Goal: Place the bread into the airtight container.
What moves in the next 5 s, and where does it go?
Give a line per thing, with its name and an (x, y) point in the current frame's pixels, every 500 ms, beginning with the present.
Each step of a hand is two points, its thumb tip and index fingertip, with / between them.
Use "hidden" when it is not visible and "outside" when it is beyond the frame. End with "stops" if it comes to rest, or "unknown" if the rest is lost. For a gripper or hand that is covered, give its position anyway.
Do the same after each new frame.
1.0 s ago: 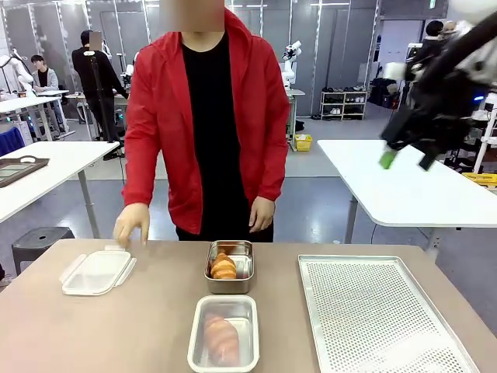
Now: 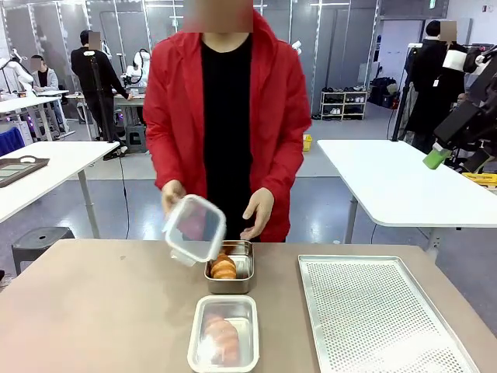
clear plastic lid with white rim: (195, 229) (217, 248) (230, 259) stops
human hand on the left: (181, 201)/(172, 219) (198, 231)/(188, 242) (210, 250)/(200, 258) (214, 254)/(207, 266) (222, 261)/(216, 278) (223, 263)/(221, 282) (207, 255)/(204, 269) (191, 246)/(186, 255) (184, 239)/(179, 245) (217, 237)/(211, 243) (213, 237)/(207, 242)
human hand on the right: (245, 218)/(242, 237) (246, 236)/(255, 255) (247, 248)/(261, 266) (240, 242)/(245, 258) (227, 235)/(226, 248) (229, 243)/(230, 253) (247, 242)/(250, 251) (266, 241)/(269, 248) (284, 240)/(288, 247) (300, 242)/(304, 248) (305, 241)/(309, 248)

